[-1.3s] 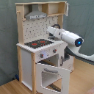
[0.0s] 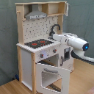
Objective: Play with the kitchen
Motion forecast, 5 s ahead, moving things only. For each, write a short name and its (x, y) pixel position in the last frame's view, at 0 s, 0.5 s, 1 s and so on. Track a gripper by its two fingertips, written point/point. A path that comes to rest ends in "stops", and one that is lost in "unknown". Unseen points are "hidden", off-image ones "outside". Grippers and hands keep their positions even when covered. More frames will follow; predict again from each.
gripper: (53, 34)/(58, 35) (54, 38)/(58, 38) (53, 46)/(58, 44) (54, 50)/(59, 48) (53, 52)/(58, 50) (53, 51)/(55, 50) (54, 50)/(54, 50) stops

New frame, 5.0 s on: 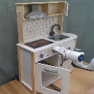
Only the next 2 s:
gripper: (54, 51)/(54, 51) (54, 51)/(54, 51) (54, 51)/(54, 51) (54, 51)/(54, 51) (53, 48)/(55, 54)

